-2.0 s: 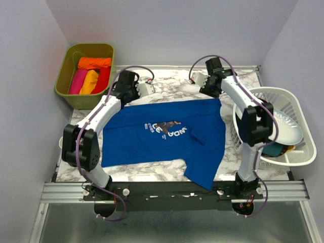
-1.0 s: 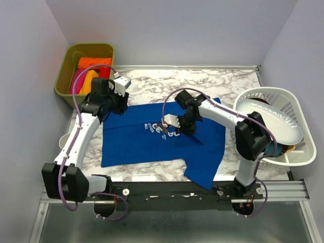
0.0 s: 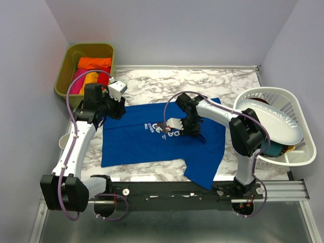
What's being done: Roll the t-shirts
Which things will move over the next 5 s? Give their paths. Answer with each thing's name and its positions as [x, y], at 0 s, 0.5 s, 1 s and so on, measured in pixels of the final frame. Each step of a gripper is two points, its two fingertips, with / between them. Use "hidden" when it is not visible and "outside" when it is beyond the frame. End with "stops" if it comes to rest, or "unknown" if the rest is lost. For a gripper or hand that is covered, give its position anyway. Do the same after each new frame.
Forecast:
robot's left gripper: [120, 108]/[125, 111] [120, 110]/[125, 113] [121, 111]/[126, 114] [120, 111]/[125, 114] [120, 111]/[125, 114] [120, 111]/[125, 114] [137, 117]/[141, 121] [165, 126]/[171, 127] [174, 132]/[180, 133] [179, 136]/[184, 137] [178, 136]/[184, 136]
robot's right gripper: [194, 137]/[192, 132] [193, 134]/[193, 130] [193, 128]/[192, 125] [194, 132]/[193, 128] [190, 130]/[190, 130] [184, 133]/[184, 133] [192, 124]/[192, 119] [205, 105]/[207, 101] [215, 98]/[216, 95] [217, 96]/[219, 94] [218, 101]/[219, 99]

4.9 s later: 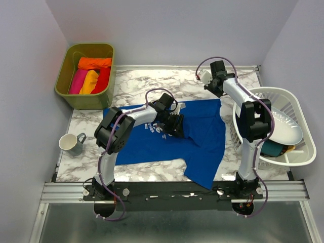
blue printed t-shirt: [169, 136] [170, 136] [171, 135] [171, 134] [171, 134] [171, 134] [172, 134] [173, 131] [173, 131] [172, 131] [168, 131]
robot's left gripper: [178, 136]/[184, 137] [180, 135]/[184, 136] [186, 134]/[186, 134] [180, 132]/[180, 132] [170, 131]/[172, 132] [147, 110]/[149, 111] [122, 113]/[124, 115] [116, 113]/[117, 114] [115, 113]/[116, 115] [105, 118]/[107, 120] [101, 116]/[104, 118]
robot's right gripper: [218, 95]/[219, 93] [219, 106]/[220, 105] [219, 104]/[220, 103] [219, 103]/[220, 102] [220, 103]/[221, 101] [217, 94]/[218, 93] [216, 98]/[217, 96] [218, 95]/[218, 93] [217, 95]/[218, 93] [214, 95]/[215, 94] [210, 96]/[211, 92]

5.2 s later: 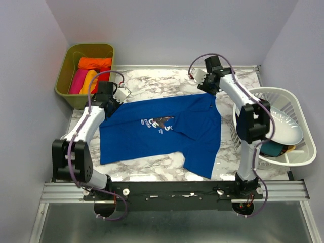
robot's left gripper: [104, 108]/[109, 112] [113, 117]/[120, 124] [112, 121]/[119, 127] [110, 127]/[117, 133] [109, 127]/[117, 133] [110, 126]/[117, 132] [110, 126]/[117, 132] [108, 125]/[115, 131] [103, 151]/[106, 158] [101, 160]/[102, 166] [102, 163]/[103, 168]
robot's right gripper: [211, 94]/[214, 88] [212, 154]/[208, 137] [214, 175]/[206, 166] [210, 182]/[205, 179] [210, 178]/[205, 175] [211, 178]/[207, 175] [211, 178]/[208, 177] [209, 176]/[209, 176] [205, 172]/[205, 172] [203, 172]/[203, 172] [201, 172]/[201, 172]

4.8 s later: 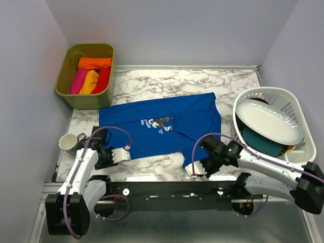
blue printed t-shirt: [165, 130] [165, 130] [165, 129] [165, 128] [165, 127] [164, 122] [160, 118] [159, 118] [159, 117] [160, 118] [162, 123]
robot's left gripper: [102, 161]/[103, 167] [102, 166]/[102, 166] [101, 155]/[101, 155] [101, 155]/[101, 155] [102, 152]/[102, 152] [98, 144]/[98, 144] [93, 132]/[93, 132] [94, 126]/[94, 126] [96, 123]/[96, 123] [97, 126]/[97, 126] [97, 138]/[97, 138]
robot's right gripper: [202, 172]/[202, 172] [201, 172]/[201, 172] [202, 170]/[202, 170] [208, 151]/[208, 151] [219, 141]/[219, 141] [220, 126]/[220, 126] [217, 108]/[217, 108] [212, 103]/[212, 103] [214, 100]/[214, 100] [218, 108]/[218, 108] [216, 134]/[216, 134]

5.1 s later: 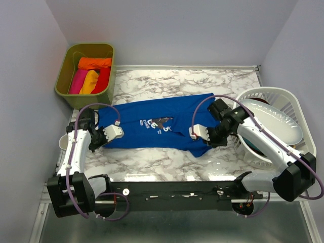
robot's left gripper: [98, 147]/[98, 147] [97, 147]/[97, 147] [95, 150]/[95, 150] [95, 143]/[95, 143] [95, 135]/[95, 135] [95, 126]/[95, 126] [97, 125]/[97, 125] [90, 120]/[93, 123] [97, 128]/[100, 131] [98, 143]/[101, 145] [98, 143]/[100, 145]
robot's right gripper: [213, 147]/[213, 147] [216, 160]/[216, 160] [221, 168]/[221, 168] [222, 148]/[222, 148] [217, 128]/[217, 128] [216, 117]/[216, 117] [215, 117]/[215, 117] [211, 109]/[213, 105] [209, 121]/[213, 112] [198, 128]/[197, 119] [192, 131]/[191, 122]

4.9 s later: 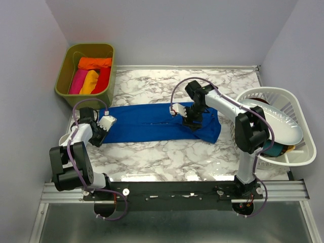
robot's right gripper: [192, 131]/[191, 121] [190, 127]/[190, 124] [186, 112]/[186, 112] [185, 106]/[185, 106] [183, 104]/[184, 97] [203, 106]/[205, 99] [206, 112]/[209, 107] [206, 114]/[208, 112] [207, 108]/[207, 108] [206, 108]/[209, 104] [206, 110]/[208, 108]

